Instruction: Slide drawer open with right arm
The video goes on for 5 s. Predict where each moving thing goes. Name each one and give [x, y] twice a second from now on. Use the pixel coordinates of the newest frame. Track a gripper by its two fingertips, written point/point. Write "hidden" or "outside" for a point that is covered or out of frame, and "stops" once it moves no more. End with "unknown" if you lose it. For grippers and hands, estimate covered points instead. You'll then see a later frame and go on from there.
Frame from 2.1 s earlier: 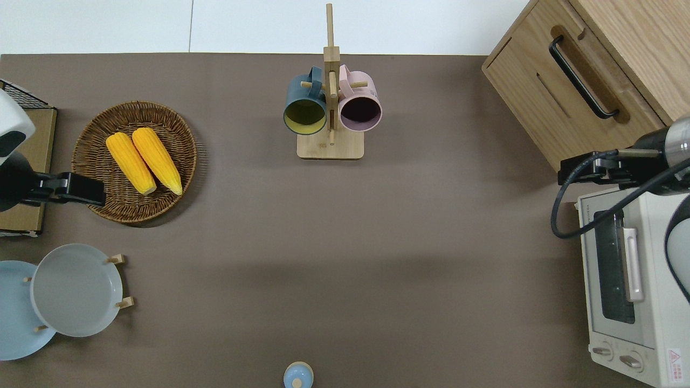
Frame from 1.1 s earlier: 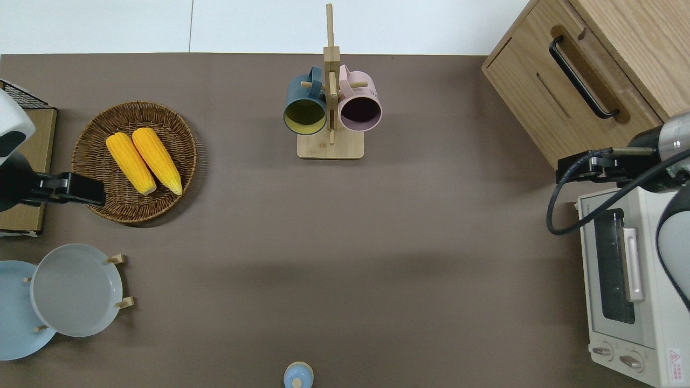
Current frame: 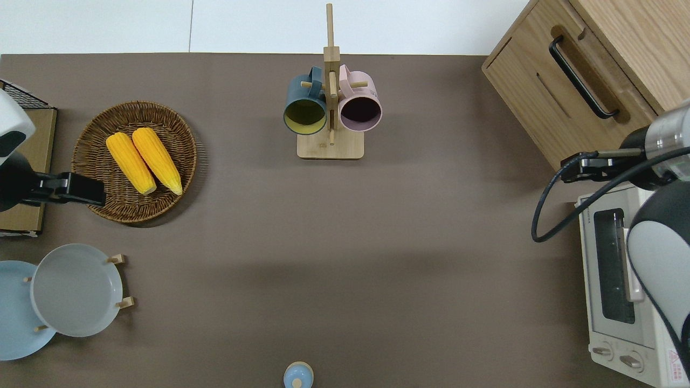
robot's right gripper: [619, 177]/[571, 177] [631, 170]/[568, 174] [620, 149]/[555, 166] [601, 131]/[541, 153] [578, 115]/[527, 141] [567, 98]/[529, 127] [564, 93]/[530, 117] [586, 87]/[554, 108] [601, 73]/[569, 96] [606, 69]/[576, 90] [599, 75]/[592, 79]

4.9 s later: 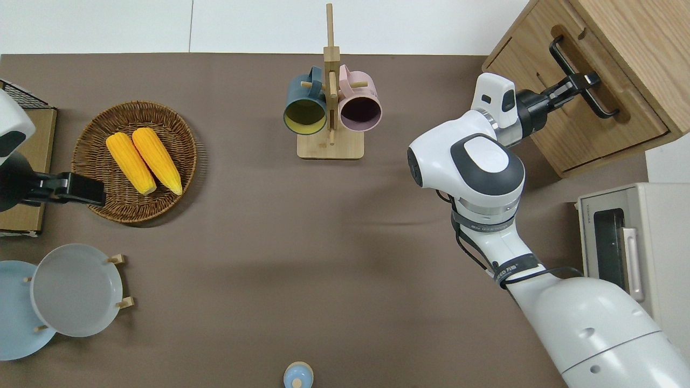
wooden drawer with black handle: [599, 71] [599, 72] [589, 79] [568, 94] [552, 105] [544, 111] stops
robot's right gripper: [601, 74]/[592, 80] [598, 75]/[592, 79] [578, 86]/[572, 90] [537, 111]/[532, 114] [496, 134]/[493, 137] [484, 141]/[480, 144] [483, 141]/[480, 144] [470, 137]/[459, 147] [468, 132]/[451, 149] [461, 129]/[438, 147] [459, 138]/[422, 154]

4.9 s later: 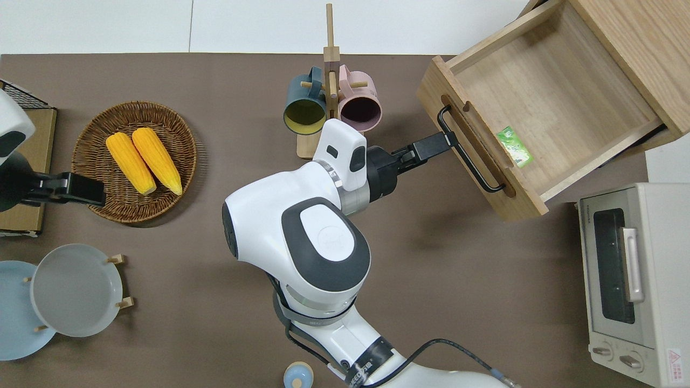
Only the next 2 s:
robot's right gripper: [457, 137]/[421, 154] [504, 145]/[448, 157] [567, 159]/[495, 164] [627, 163]/[558, 163] [632, 158]/[570, 160]

